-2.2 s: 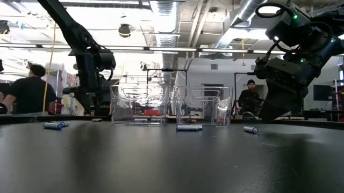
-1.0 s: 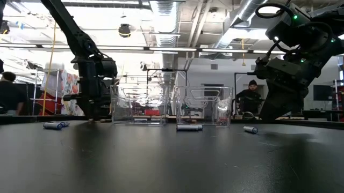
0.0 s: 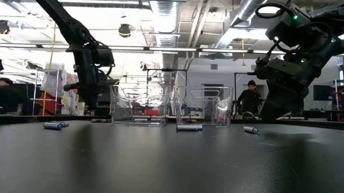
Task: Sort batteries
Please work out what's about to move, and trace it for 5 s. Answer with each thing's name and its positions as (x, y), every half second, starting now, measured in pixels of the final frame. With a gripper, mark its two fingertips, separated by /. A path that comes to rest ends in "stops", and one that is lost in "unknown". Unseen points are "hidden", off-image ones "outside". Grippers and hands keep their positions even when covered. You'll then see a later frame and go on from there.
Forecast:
copper and black battery: (96, 121) (101, 121) (103, 121) (103, 121) (103, 121) (101, 121) (100, 121) (100, 120) (100, 117) (106, 99) (128, 67)
robot's left gripper: (95, 108)/(95, 108) (97, 111)/(102, 111) (103, 110)/(108, 110) (102, 115)/(103, 116) (99, 123)/(100, 123) (105, 119)/(105, 121) (99, 121)/(99, 122) (99, 121)/(99, 122) (99, 117)/(99, 117) (103, 100)/(104, 100) (127, 67)/(128, 67)

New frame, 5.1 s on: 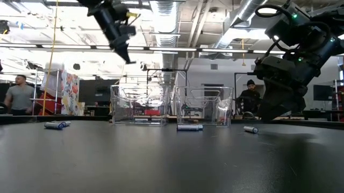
copper and black battery: (131, 63) (167, 54) (197, 90) (199, 115) (197, 118) (195, 121) stops
robot's left gripper: (131, 62)/(131, 62) (169, 51)/(169, 51) (197, 92)/(197, 92) (199, 113)/(199, 114) (198, 114)/(199, 114) (196, 105)/(197, 106) (180, 57)/(181, 56) (131, 55)/(132, 55) (95, 76)/(98, 76) (94, 96)/(97, 96) (98, 103)/(99, 104)
robot's right gripper: (258, 116)/(263, 122) (253, 116)/(259, 121) (256, 116)/(261, 121) (264, 118)/(267, 123) (265, 118)/(268, 123) (265, 118)/(269, 123) (265, 119)/(269, 124) (265, 118)/(269, 124) (265, 118)/(270, 124) (265, 118)/(270, 124) (268, 121)/(273, 126)

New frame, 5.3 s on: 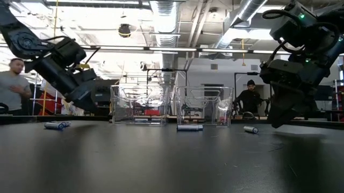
copper and black battery: (113, 121) (113, 121) (113, 121) (114, 121) (114, 121) (106, 116) (109, 82) (139, 55) (168, 53) (188, 83) (207, 113)
robot's left gripper: (99, 112)/(100, 113) (105, 121)/(107, 122) (112, 122)/(115, 123) (112, 123)/(114, 124) (109, 126)/(110, 127) (100, 120)/(101, 120) (107, 81)/(108, 81) (127, 49)/(128, 48) (185, 46)/(186, 46) (206, 94)/(207, 93) (203, 110)/(204, 110)

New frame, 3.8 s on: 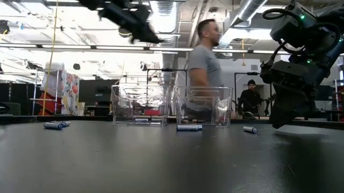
copper and black battery: (161, 41) (180, 71) (199, 101) (207, 117) (208, 121) stops
robot's left gripper: (160, 41)/(161, 40) (207, 70)/(207, 70) (204, 110)/(204, 110) (202, 111)/(203, 110) (201, 105)/(204, 105) (191, 54)/(193, 53) (169, 43)/(170, 41) (122, 47)/(123, 44) (72, 62)/(76, 57) (55, 80)/(57, 78) (53, 92)/(54, 90)

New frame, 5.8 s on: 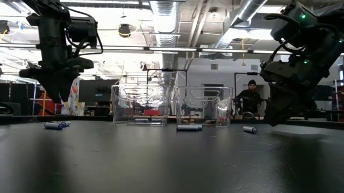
copper and black battery: (53, 123) (53, 123) (53, 123) (53, 123) (53, 123) (52, 123) (53, 112) (67, 90) (128, 51) (180, 58) (191, 85)
robot's left gripper: (58, 102)/(65, 101) (52, 101)/(62, 100) (52, 108)/(63, 107) (45, 116)/(56, 116) (41, 125)/(53, 126) (43, 128)/(49, 128) (42, 127)/(45, 127) (64, 94)/(66, 94) (132, 47)/(134, 46) (188, 60)/(189, 60) (205, 101)/(206, 101)
robot's right gripper: (266, 121)/(271, 125) (266, 121)/(272, 126) (268, 122)/(273, 126) (276, 128)/(281, 130) (277, 128)/(281, 130) (277, 128)/(281, 130) (277, 128)/(281, 130) (276, 128)/(281, 130) (271, 126)/(277, 129) (268, 125)/(276, 129) (270, 125)/(279, 130)

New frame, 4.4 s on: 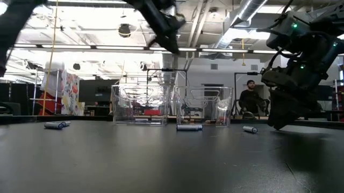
copper and black battery: (177, 53) (189, 80) (200, 106) (203, 112) (202, 119) stops
robot's left gripper: (178, 53)/(179, 53) (206, 93)/(206, 93) (202, 110)/(203, 110) (201, 111)/(202, 111) (200, 112)/(201, 112) (201, 89)/(203, 89) (181, 54)/(186, 53) (131, 30)/(137, 31) (80, 58)/(90, 57) (75, 107)/(87, 104) (67, 124)/(79, 122)

